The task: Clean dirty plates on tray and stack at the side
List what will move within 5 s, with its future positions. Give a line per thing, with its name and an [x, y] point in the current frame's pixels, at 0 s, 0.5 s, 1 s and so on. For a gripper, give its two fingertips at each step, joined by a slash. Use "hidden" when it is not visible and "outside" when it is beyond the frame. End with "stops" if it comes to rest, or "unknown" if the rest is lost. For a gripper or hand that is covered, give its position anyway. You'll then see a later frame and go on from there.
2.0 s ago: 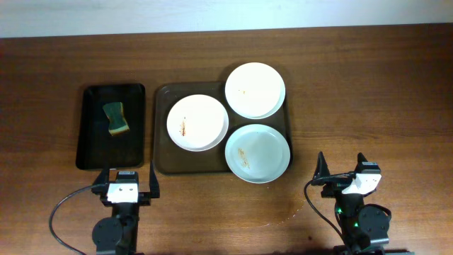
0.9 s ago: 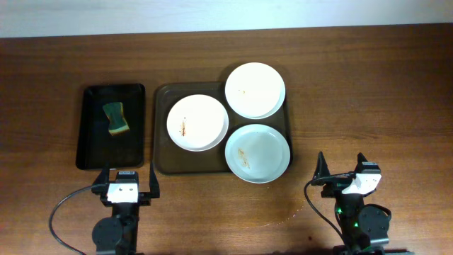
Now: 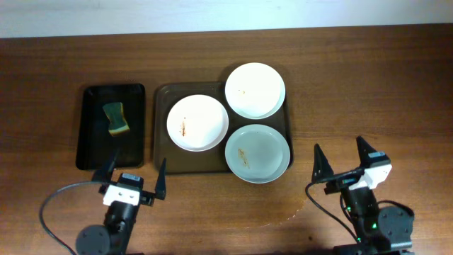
green and yellow sponge: [116, 118] hidden [116, 118] [116, 118] [116, 119] [124, 118] [162, 113] [178, 119] [176, 110] [181, 108] [164, 103]
robot's left gripper: [118, 149]/[160, 159] [139, 97]/[172, 109] [130, 103]/[162, 104] [94, 106]/[129, 99] [105, 112]/[135, 106] [113, 117]/[114, 117] [172, 119]/[172, 119] [186, 127]/[186, 127] [167, 114]/[167, 114] [169, 106]/[169, 106] [161, 106]/[161, 106]
robot's right gripper: [317, 145]/[356, 138] [279, 103]/[308, 96] [221, 102]/[246, 97] [217, 121]/[232, 121] [221, 121]/[222, 121] [221, 120]/[222, 120] [220, 122]/[220, 122] stops

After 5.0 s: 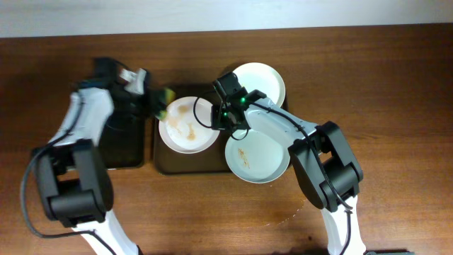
green and yellow sponge: [164, 103] [114, 115] [114, 115] [131, 107] [149, 100] [156, 97] [156, 97] [172, 109] [193, 122] [190, 115] [196, 115]
pinkish white plate: [189, 125] [203, 98] [207, 90] [260, 101] [312, 112] [333, 117] stops
pale blue plate: [258, 153] [258, 153] [258, 153] [258, 153] [258, 153] [246, 148] [228, 139] [211, 132] [201, 129] [200, 130] [198, 131]
robot's left gripper: [161, 106]/[161, 106] [113, 116]/[113, 116] [112, 117]/[112, 117] [135, 107]/[135, 107] [153, 97]/[153, 97] [154, 98]/[154, 98] [154, 98]/[154, 98] [164, 101]/[164, 101] [197, 135]/[197, 135] [178, 128]/[178, 128] [193, 115]/[193, 115]
robot's right gripper: [217, 123]/[218, 123] [224, 98]/[224, 98] [222, 94]/[222, 94] [355, 88]/[355, 88] [347, 121]/[360, 130] [287, 149]/[299, 153] [286, 155]/[287, 155] [232, 138]/[232, 138] [228, 137]/[228, 137] stops

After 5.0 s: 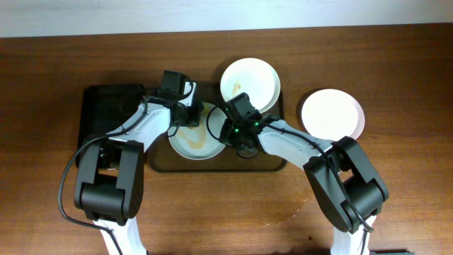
green and yellow sponge: [196, 115] [132, 98] [127, 108] [127, 108] [128, 108] [128, 108] [131, 107] [133, 107] [150, 112] [190, 127] [193, 116]
pale blue plate: [198, 131] [204, 132] [210, 89] [251, 97] [292, 105] [333, 113] stops
cream white plate: [250, 86] [250, 86] [250, 86] [250, 86] [250, 86] [250, 86] [236, 102] [222, 117] [212, 124] [210, 119] [208, 113]
robot's left gripper: [193, 115]/[193, 115] [135, 95]/[135, 95] [125, 109]/[125, 109] [125, 109]/[125, 109] [127, 108]/[127, 108] [127, 108]/[127, 108] [126, 107]/[126, 107] [126, 107]/[126, 107] [159, 103]/[159, 103] [198, 126]/[198, 126] [196, 108]/[196, 108]
robot's right gripper: [226, 139]/[226, 139] [232, 130]/[233, 130] [232, 100]/[232, 100] [224, 111]/[224, 111] [371, 105]/[371, 105] [315, 83]/[326, 88] [265, 115]/[267, 116] [234, 109]/[251, 107] [237, 121]/[237, 121] stops

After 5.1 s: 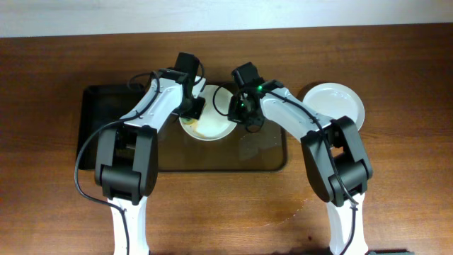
green and yellow sponge: [192, 113] [204, 130] [149, 98] [146, 107] [147, 108] [131, 111] [115, 114] [119, 120] [125, 124] stops
cream white plate: [208, 113] [210, 117] [220, 110] [225, 96] [241, 97] [280, 102] [321, 108] [332, 110] stops
robot's left gripper: [190, 113]/[190, 113] [205, 133]/[205, 133] [148, 97]/[148, 97] [146, 109]/[146, 109] [146, 108]/[146, 108] [145, 107]/[145, 107] [113, 109]/[113, 109] [96, 123]/[129, 117] [114, 82]/[150, 73] stops
robot's right gripper: [237, 118]/[237, 119] [237, 119]/[237, 119] [247, 113]/[247, 113] [245, 97]/[245, 97] [263, 97]/[264, 97] [365, 109]/[365, 109] [338, 102]/[361, 116] [306, 93]/[331, 103] [346, 113]/[389, 124] [350, 115]/[394, 122] [331, 145]/[367, 148]

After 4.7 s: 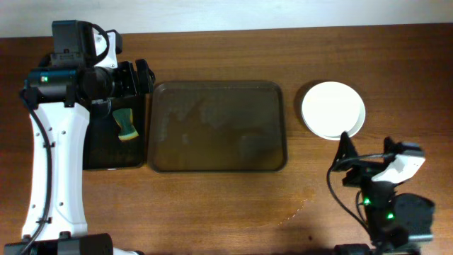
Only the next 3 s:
robot's left gripper: [115, 82]/[151, 74] [115, 82]/[151, 74] [111, 82]/[149, 74] [67, 92]/[115, 86] [87, 152]/[132, 149] [102, 162]/[142, 162] [102, 162]/[142, 162]
robot's right gripper: [343, 133]/[383, 138] [324, 151]/[359, 154] stops

